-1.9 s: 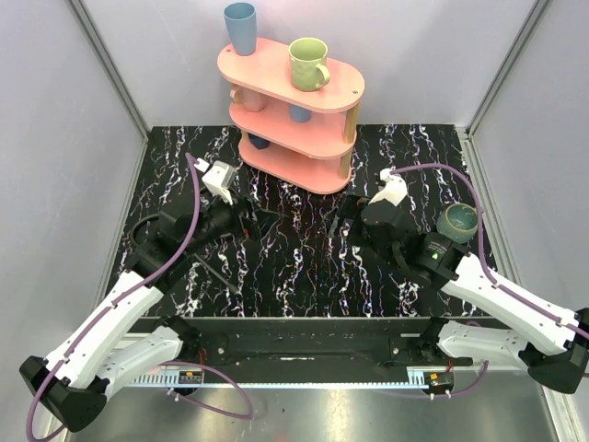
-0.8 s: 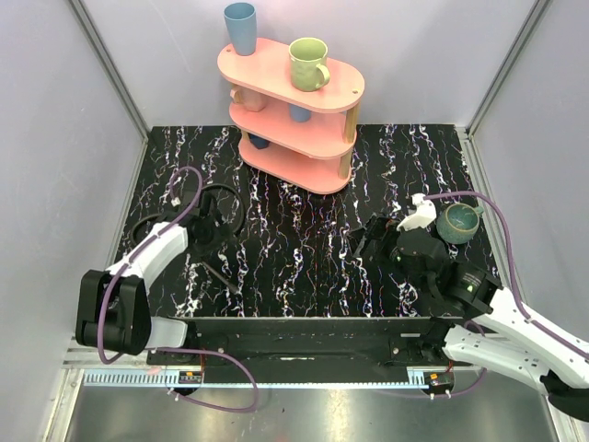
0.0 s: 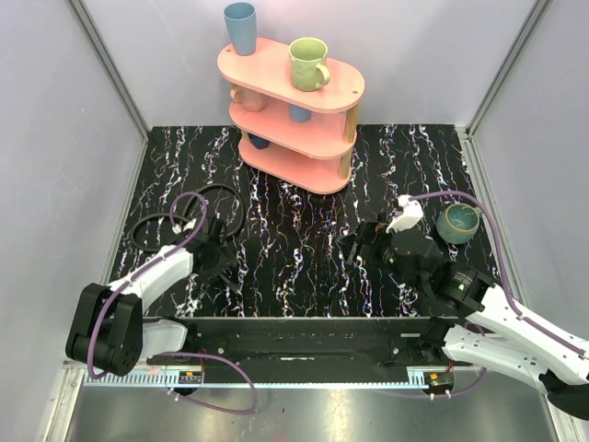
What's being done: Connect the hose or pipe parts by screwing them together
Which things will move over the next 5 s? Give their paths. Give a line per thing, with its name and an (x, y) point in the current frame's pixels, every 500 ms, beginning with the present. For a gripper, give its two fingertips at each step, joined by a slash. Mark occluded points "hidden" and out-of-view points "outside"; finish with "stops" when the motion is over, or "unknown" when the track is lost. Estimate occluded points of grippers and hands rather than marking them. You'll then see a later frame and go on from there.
dark flexible hose: (191, 230) (193, 228) (208, 224) (219, 221) (222, 218) (225, 215) (227, 212) stops
small black pipe fitting: (381, 224) hidden hidden hidden hidden (381, 224) (381, 224) (381, 224) (378, 224) (353, 219) (339, 215)
left gripper: (231, 271)/(219, 280) (237, 267)/(230, 274) (262, 248)/(257, 254) (280, 247)/(276, 254) (284, 243)/(280, 249) (289, 242)/(284, 248) (294, 249)/(290, 255) (300, 248)/(296, 254) (302, 244)/(294, 255) (315, 231)/(304, 245) (339, 225)/(328, 242)
right gripper: (337, 240)/(348, 263) (329, 242)/(340, 264) (321, 241)/(331, 264) (319, 241)/(328, 262) (300, 254)/(315, 271) (309, 243)/(320, 260) (366, 218)/(373, 234) (371, 222)/(384, 230) (374, 222)/(385, 225) (354, 213)/(359, 220) (343, 209)/(346, 216)

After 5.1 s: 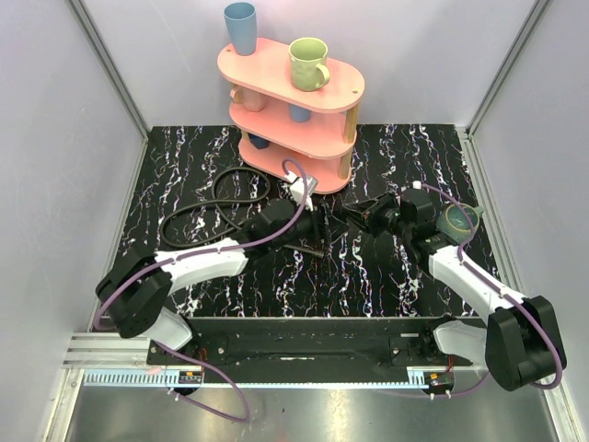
small black pipe fitting: (338, 215) (338, 215) (326, 221) (320, 245) (318, 247) (319, 247) (323, 241) (321, 239) (320, 237) (310, 229) (252, 221)
left gripper: (342, 224)/(331, 241) (348, 219)/(337, 236) (330, 222)/(327, 229) (321, 254)/(319, 261) (322, 260)/(320, 266) (323, 260)/(321, 266) (324, 250)/(322, 256) (324, 246)/(322, 251) (324, 244)/(322, 249) (306, 230)/(304, 235) (252, 220)/(249, 227)
right gripper: (341, 208)/(344, 215) (345, 207)/(348, 215) (348, 204)/(367, 222) (333, 230)/(330, 241) (333, 239)/(328, 253) (330, 247)/(327, 255) (331, 247)/(329, 252) (329, 244)/(328, 250) (328, 243)/(327, 249) (325, 231)/(328, 238) (308, 233)/(320, 239)

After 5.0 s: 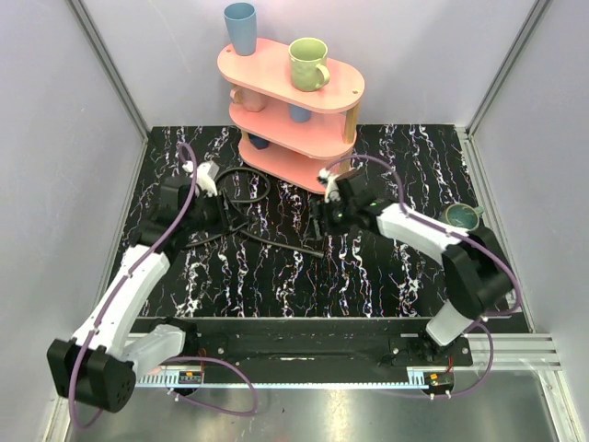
dark flexible hose: (230, 212) (230, 212) (232, 210) (250, 212) (257, 214) (249, 219) (242, 225) stops
small black pipe fitting: (248, 221) (239, 227) (237, 229) (237, 229) (242, 227) (242, 227) (231, 227) (227, 228) (233, 231) stops
left gripper: (248, 219)/(245, 227) (242, 225)/(238, 233) (239, 227)/(236, 235) (239, 227)/(236, 235) (246, 227)/(243, 235) (247, 227)/(243, 235) (233, 226)/(230, 233) (229, 228)/(226, 235) (235, 232)/(232, 238) stops
right gripper: (306, 234)/(319, 239) (302, 244)/(314, 255) (309, 250)/(317, 259) (361, 249)/(369, 254) (369, 261)/(376, 267) (310, 285)/(317, 290) (249, 265)/(263, 275) (263, 283)/(280, 291) (259, 291)/(272, 297) (259, 294)/(271, 299) (256, 292)/(265, 297)

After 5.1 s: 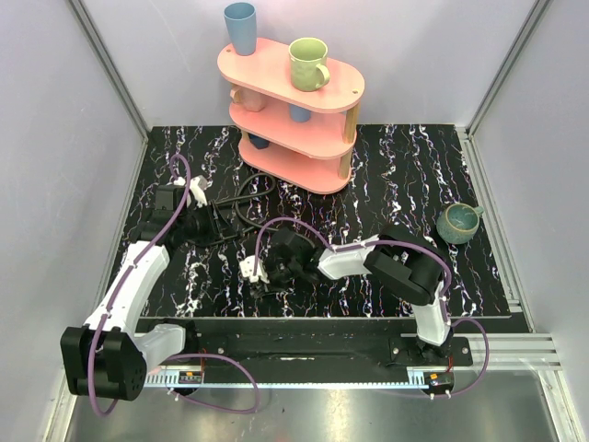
small black pipe fitting: (235, 231) (245, 233) (254, 242) (260, 243) (265, 242) (268, 251) (272, 257) (274, 257) (275, 252) (278, 252) (281, 254)
left gripper: (237, 232)/(234, 239) (247, 234)/(243, 240) (260, 242)/(257, 249) (265, 242)/(262, 248) (262, 240)/(261, 246) (265, 252)/(263, 257) (268, 258)/(266, 263) (271, 258)/(269, 262) (271, 252)/(269, 257) (274, 250)/(272, 255) (276, 254)/(274, 259)
right gripper: (255, 291)/(264, 296) (246, 275)/(249, 282) (251, 263)/(252, 269) (263, 254)/(264, 261) (280, 255)/(281, 263) (285, 265)/(286, 272) (286, 262)/(287, 269) (287, 258)/(287, 265) (288, 253)/(288, 259) (288, 251)/(287, 258) (288, 256)/(288, 263)

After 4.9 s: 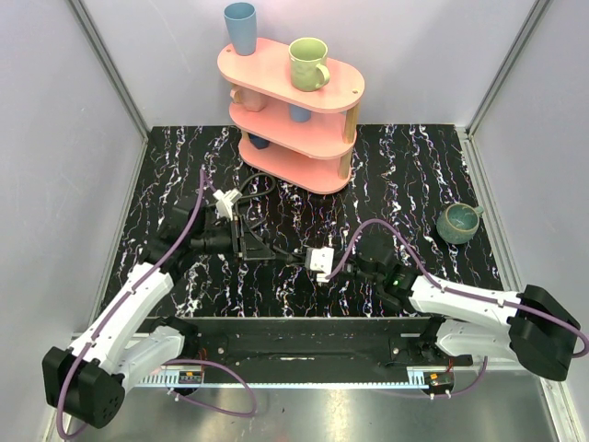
small black pipe fitting: (281, 254) (282, 255) (284, 258) (286, 261) (288, 266) (290, 271) (293, 271) (294, 274) stops
left gripper: (276, 254)/(274, 259) (277, 255)/(275, 260) (279, 258)/(277, 263) (281, 263)/(279, 268) (284, 268)/(281, 273) (288, 274)/(285, 280) (291, 274)/(287, 280) (291, 278)/(287, 284) stops
right gripper: (288, 256)/(288, 262) (288, 258)/(288, 264) (289, 261)/(290, 267) (290, 265)/(292, 271) (293, 271)/(295, 278) (289, 283)/(294, 289) (290, 283)/(295, 289) (293, 285)/(298, 292) (298, 285)/(304, 292) stops

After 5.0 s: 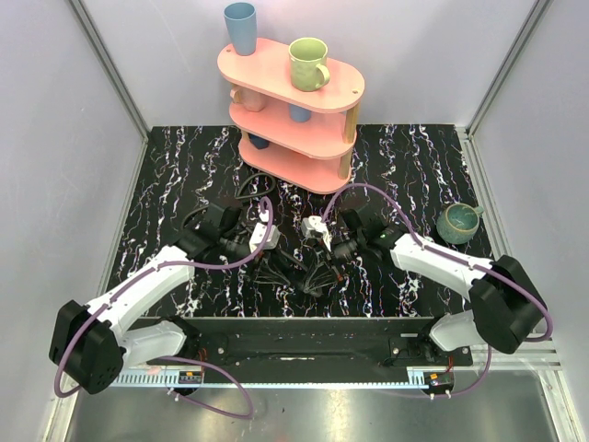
small black pipe fitting: (296, 275) (295, 274) (296, 263) (295, 244) (299, 243) (299, 245) (292, 246) (291, 259) (289, 247) stops
left gripper: (293, 279)/(289, 285) (293, 278)/(289, 284) (293, 266)/(291, 272) (294, 247)/(293, 254) (296, 240)/(294, 246) (296, 243)/(294, 249) (291, 250)/(289, 256) (290, 263)/(287, 268) (288, 246)/(286, 253) (287, 241)/(285, 248) (289, 241)/(286, 248)
right gripper: (302, 286)/(308, 293) (299, 285)/(306, 291) (302, 273)/(309, 280) (303, 253)/(299, 279) (306, 253)/(295, 277) (299, 250)/(285, 271) (289, 245)/(288, 260) (293, 262)/(297, 276) (300, 251)/(308, 271) (304, 242)/(299, 269) (296, 242)/(293, 259)

